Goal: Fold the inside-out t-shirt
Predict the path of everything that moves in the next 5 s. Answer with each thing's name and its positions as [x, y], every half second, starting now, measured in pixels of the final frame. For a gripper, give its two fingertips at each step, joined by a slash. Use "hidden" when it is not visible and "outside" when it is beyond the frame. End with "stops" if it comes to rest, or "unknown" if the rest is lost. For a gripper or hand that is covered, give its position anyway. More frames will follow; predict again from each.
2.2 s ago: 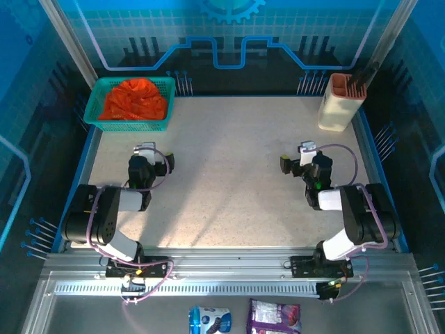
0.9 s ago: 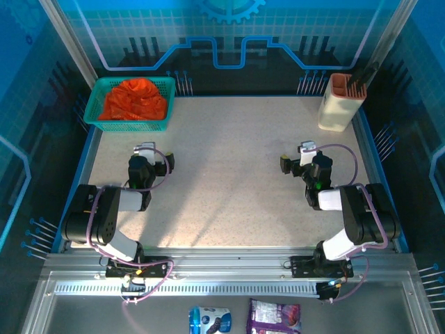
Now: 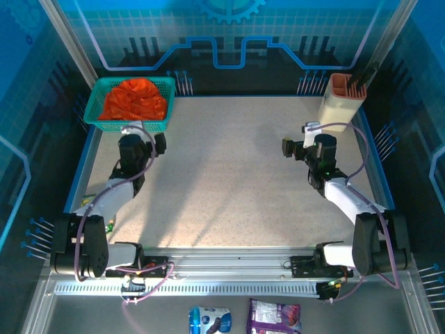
robot's left gripper: [133, 138]/[158, 135] [135, 116]/[159, 110] [140, 102]/[159, 92] [150, 104]/[165, 93] [153, 111]/[164, 101] [154, 113]/[162, 104] [159, 107]/[159, 107] [155, 84]/[156, 83] [150, 89]/[161, 80] [150, 102]/[160, 92] [153, 107]/[157, 101]
robot's right gripper: [288, 139]/[312, 137] [286, 139]/[308, 139] [286, 143]/[308, 143] [284, 150]/[306, 150] [285, 151]/[307, 150] [283, 153]/[305, 152] [283, 154]/[306, 153] [285, 153]/[307, 152] [283, 154]/[306, 153] [279, 158]/[301, 156] [278, 158]/[300, 156]

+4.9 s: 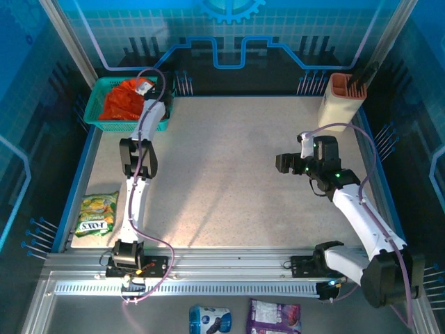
orange t-shirt: [134, 102] [146, 93] [158, 85] [176, 87] [221, 130] [256, 164] [255, 163] [257, 157] [254, 142] [238, 114] [228, 170]
robot's left gripper: [152, 108]/[158, 100] [157, 102]/[157, 102] [157, 59]/[157, 59] [193, 34]/[193, 34] [260, 97]/[263, 98] [238, 153]/[249, 153] [196, 150]/[209, 146] [202, 150]/[211, 146] [191, 118]/[191, 118] [167, 84]/[168, 84] [176, 185]/[184, 180]
robot's right gripper: [279, 158]/[301, 156] [278, 160]/[300, 158] [281, 162]/[304, 159] [286, 157]/[310, 155] [290, 154]/[314, 152] [275, 164]/[291, 164] [250, 163]/[266, 160] [253, 160]/[260, 157] [272, 105]/[272, 105] [291, 96]/[291, 96] [277, 169]/[289, 168]

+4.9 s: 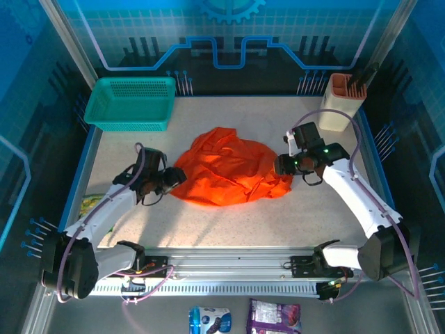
orange t-shirt: [228, 170] [227, 170] [225, 171] [235, 174] [242, 173] [250, 169] [251, 168] [254, 157] [247, 139] [245, 142] [244, 144]
robot's left gripper: [176, 182]/[184, 177] [186, 166]/[197, 161] [202, 132]/[215, 131] [233, 134]/[242, 134] [231, 141]/[234, 141] [230, 144]/[236, 144] [234, 142]/[234, 142] [218, 127]/[218, 127] [196, 153]/[196, 153] [198, 164]/[203, 163] [222, 166]/[231, 166]
robot's right gripper: [278, 167]/[290, 166] [248, 183]/[265, 181] [249, 188]/[249, 188] [277, 183]/[278, 184] [282, 178]/[282, 178] [285, 157]/[285, 157] [285, 158]/[286, 158] [282, 122]/[283, 122] [254, 100]/[261, 99] [245, 165]/[254, 161] [267, 176]/[276, 175]

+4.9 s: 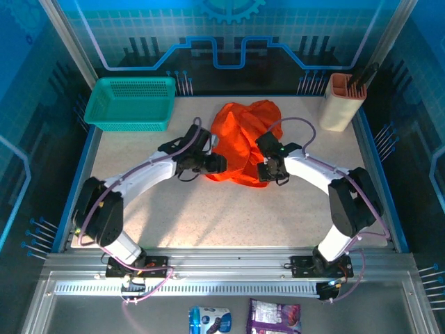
orange t-shirt: [243, 144] [246, 145] [248, 145] [249, 146] [250, 146] [255, 148] [256, 148] [255, 148] stops
robot's left gripper: [216, 168]/[225, 167] [241, 163]/[253, 167] [238, 170]/[244, 173] [247, 159]/[258, 163] [252, 168]/[257, 170] [248, 149]/[248, 149] [244, 147]/[244, 147] [240, 145]/[240, 145] [229, 152]/[244, 157] [241, 149]/[254, 157] [246, 152]/[247, 153]
robot's right gripper: [264, 177]/[273, 175] [261, 180]/[269, 179] [286, 175]/[286, 175] [288, 173]/[288, 173] [289, 173]/[289, 173] [291, 172]/[296, 173] [243, 177]/[262, 166] [265, 160]/[269, 158] [270, 149]/[270, 149] [268, 145]/[268, 145] [282, 144]/[283, 144]

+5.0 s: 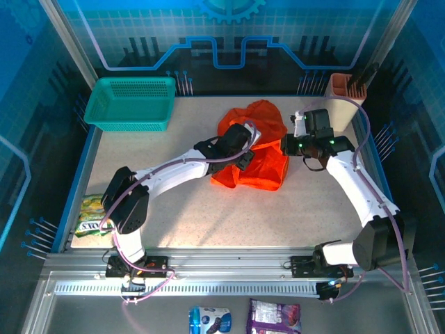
orange t-shirt: [252, 146] [256, 149] [257, 153] [258, 155] [257, 156] [250, 166] [246, 163] [243, 158] [237, 156] [218, 169] [213, 172]
robot's left gripper: [247, 152]/[247, 152] [251, 136]/[252, 136] [250, 138]/[251, 138] [256, 147]/[256, 147] [253, 146]/[253, 147] [238, 132]/[238, 132] [204, 139]/[204, 139] [187, 157]/[187, 156] [164, 150]/[165, 150] [170, 158]/[171, 158] [172, 159]/[172, 159]
robot's right gripper: [282, 144]/[283, 144] [260, 176]/[263, 176] [244, 181]/[244, 181] [246, 144]/[254, 145] [244, 149]/[257, 151] [250, 164]/[251, 164] [254, 161]/[255, 161] [259, 136]/[259, 136] [296, 140]/[296, 140] [273, 160]/[284, 161] [247, 173]/[258, 171]

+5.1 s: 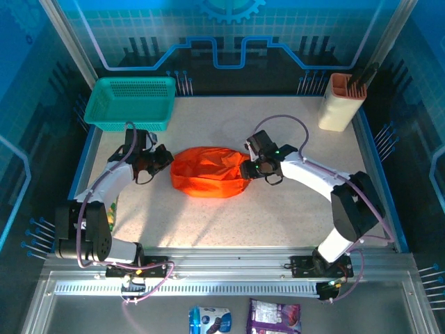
orange t-shirt: [213, 172] [214, 171] [227, 153] [239, 134] [243, 105] [240, 111] [232, 173] [232, 173] [233, 174] [235, 175] [238, 176]
robot's left gripper: [172, 160]/[172, 159] [173, 158]/[174, 158] [177, 156]/[177, 156] [180, 142]/[180, 142] [180, 68]/[180, 67] [171, 88]/[171, 88] [178, 179]/[184, 175] [226, 148]/[236, 149] [236, 138]/[247, 142] [227, 139]/[237, 144] [228, 140]/[233, 142]
robot's right gripper: [245, 173]/[255, 170] [239, 149]/[239, 149] [239, 73]/[239, 73] [277, 65]/[277, 65] [297, 73]/[297, 73] [310, 98]/[310, 98] [294, 184]/[294, 184] [294, 183]/[294, 183] [294, 181]/[294, 181] [302, 186]/[302, 186] [299, 180]/[305, 181]

